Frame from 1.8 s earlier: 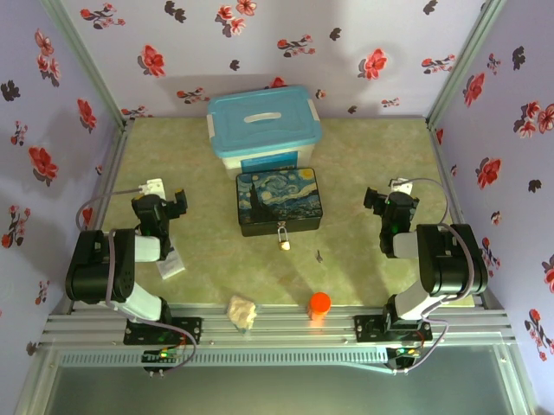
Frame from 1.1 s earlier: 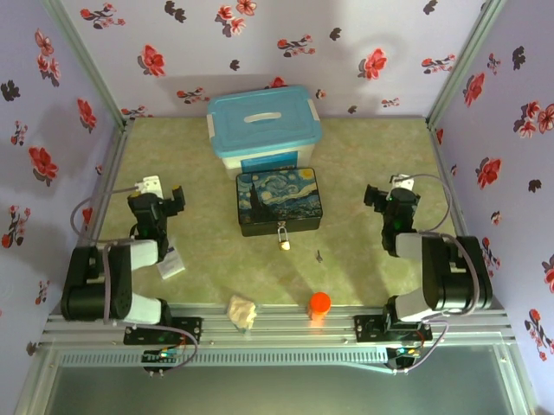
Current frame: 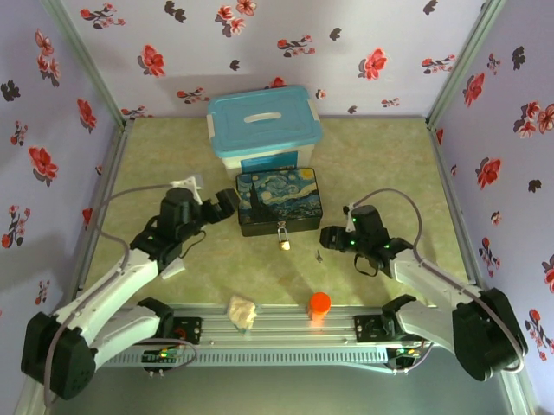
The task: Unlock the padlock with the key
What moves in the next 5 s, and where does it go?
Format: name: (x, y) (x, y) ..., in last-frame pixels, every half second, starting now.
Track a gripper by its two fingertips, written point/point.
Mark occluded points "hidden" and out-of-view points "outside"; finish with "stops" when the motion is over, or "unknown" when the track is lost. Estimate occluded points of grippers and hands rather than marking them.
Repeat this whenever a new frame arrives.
robot's left gripper: (212, 202)/(236, 193) (230, 213)/(255, 204) (234, 214)/(258, 205) (235, 214)/(259, 205) (236, 213)/(260, 204) (244, 211)/(268, 204) (264, 208)/(283, 197) (283, 210)/(285, 188) (289, 216)/(286, 191) (283, 213)/(281, 196) (281, 205)/(281, 203)
robot's right gripper: (324, 234)/(340, 236) (312, 254)/(323, 254) (315, 256)/(323, 256) (317, 257)/(323, 256) (321, 259)/(322, 259) (327, 254)/(327, 254) (322, 228)/(322, 228) (300, 204)/(300, 204) (278, 204)/(278, 204) (281, 213)/(281, 213) (284, 213)/(284, 213)

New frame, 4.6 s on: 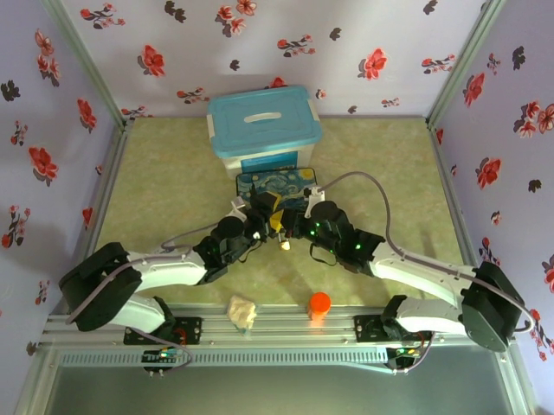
robot's left gripper: (282, 212)/(280, 196) (281, 205)/(281, 203) (281, 213)/(281, 201) (285, 218)/(285, 208) (290, 219)/(287, 200) (292, 215)/(289, 203) (291, 211)/(290, 207) (291, 211)/(291, 210) (285, 193)/(285, 193) (286, 192)/(286, 192) (290, 193)/(291, 193)
robot's right gripper: (283, 213)/(283, 213) (285, 213)/(285, 213) (286, 214)/(286, 214) (286, 213)/(286, 213) (286, 211)/(286, 211) (285, 215)/(285, 215) (288, 216)/(288, 216) (288, 215)/(288, 215) (295, 202)/(308, 203) (285, 213)/(288, 206) (280, 215)/(283, 210)

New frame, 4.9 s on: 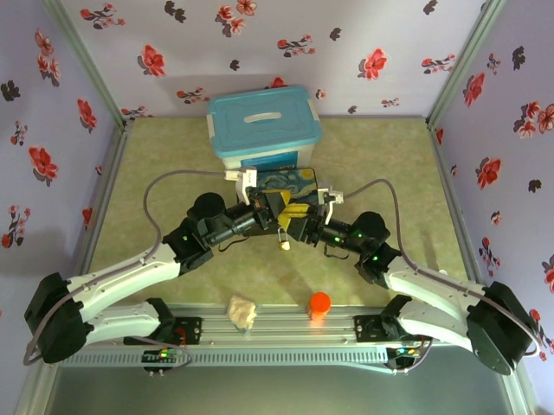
small metal key: (286, 207) (287, 205) (287, 205) (286, 208) (285, 211) (283, 212) (280, 205) (277, 198) stops
robot's left gripper: (290, 193)/(290, 193) (292, 192)/(292, 192) (291, 192)/(292, 192) (284, 194)/(293, 198) (284, 201)/(290, 205) (285, 204)/(285, 204) (277, 191)/(277, 191) (275, 185)/(275, 185) (275, 184)/(275, 184) (275, 183)/(275, 183) (267, 185)/(274, 186)
robot's right gripper: (280, 216)/(283, 210) (280, 213)/(282, 209) (280, 210)/(280, 210) (283, 214)/(283, 214) (283, 217)/(283, 217) (281, 220)/(284, 216) (286, 209)/(290, 201) (280, 204)/(281, 199) (279, 199)/(279, 195) stops

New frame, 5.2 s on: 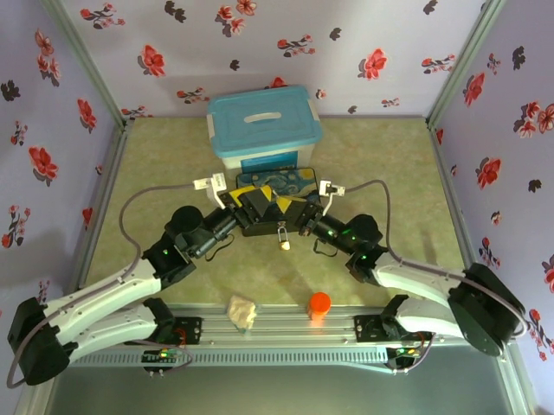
small metal key: (276, 195) (303, 214) (309, 225) (314, 233) (313, 238) (308, 242) (303, 240) (297, 239) (295, 237) stops
brass padlock: (284, 239) (284, 239) (284, 239) (284, 238) (284, 237) (285, 235) (284, 230) (283, 226) (283, 222) (283, 219) (284, 216)
robot's left gripper: (255, 188)/(269, 187) (258, 219)/(279, 219) (270, 242)/(290, 242) (279, 240)/(292, 240) (288, 240)/(291, 240) (287, 239)/(290, 238) (291, 230)/(293, 229) (288, 231)/(290, 230) (288, 227)/(290, 226) (288, 224)/(290, 222) (289, 220)/(291, 219)
robot's right gripper: (280, 200)/(280, 200) (308, 219)/(308, 219) (312, 231)/(312, 231) (317, 235)/(317, 235) (316, 242)/(316, 242) (308, 244)/(308, 244) (303, 243)/(303, 243) (300, 243)/(300, 243) stops

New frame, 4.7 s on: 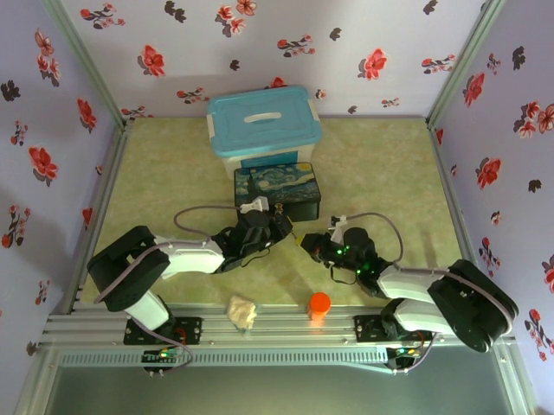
small metal key: (294, 236) (293, 236) (292, 234) (290, 233) (290, 233) (290, 232) (291, 230) (293, 229) (296, 228) (298, 226) (298, 223)
brass padlock: (283, 218) (284, 215) (283, 214) (282, 212) (281, 212) (281, 211) (281, 210) (283, 210) (287, 209) stops
robot's left gripper: (288, 223)/(291, 221) (290, 220)/(292, 219) (289, 218)/(291, 217) (288, 218)/(290, 216) (288, 218)/(290, 217) (288, 217)/(290, 216) (288, 216)/(290, 214) (292, 215)/(294, 214) (293, 215)/(295, 213) (295, 213)/(297, 212) (295, 210)/(296, 208)
robot's right gripper: (298, 240)/(298, 240) (296, 240)/(296, 240) (294, 237)/(294, 237) (293, 236)/(293, 236) (294, 236)/(294, 236) (294, 234)/(294, 234) (294, 232)/(294, 232) (297, 231)/(297, 231) (299, 230)/(299, 230) (300, 229)/(300, 229) (301, 224)/(301, 224)

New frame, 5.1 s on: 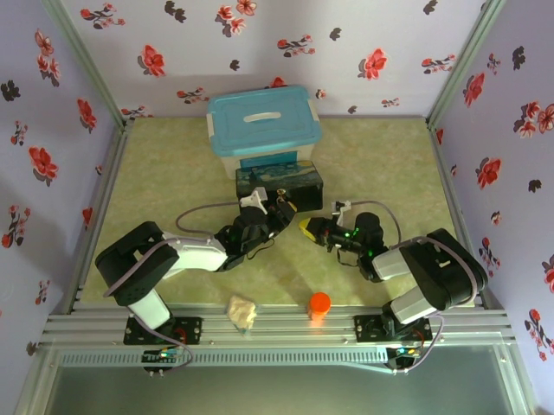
small metal key: (299, 223) (300, 222) (303, 220) (314, 224) (325, 228) (329, 236) (329, 227) (326, 222) stops
brass padlock: (287, 204) (288, 205) (290, 207) (291, 212) (291, 217) (292, 219) (302, 211) (306, 208) stops
Starry Night tin box: (280, 188) (280, 188) (283, 190) (284, 192) (286, 194) (287, 194) (293, 189) (296, 187) stops
robot's left gripper: (295, 210)/(296, 208) (296, 210)/(297, 208) (297, 213)/(298, 211) (297, 219)/(299, 217) (299, 219)/(301, 217) (298, 224)/(300, 223) (310, 212)/(312, 210) (316, 208)/(317, 205) stops
robot's right gripper: (300, 224)/(300, 224) (303, 222)/(303, 222) (305, 220)/(305, 220) (307, 228)/(307, 228) (324, 227)/(324, 227) (336, 236)/(336, 236) (339, 226)/(339, 226) (335, 219)/(335, 219) stops

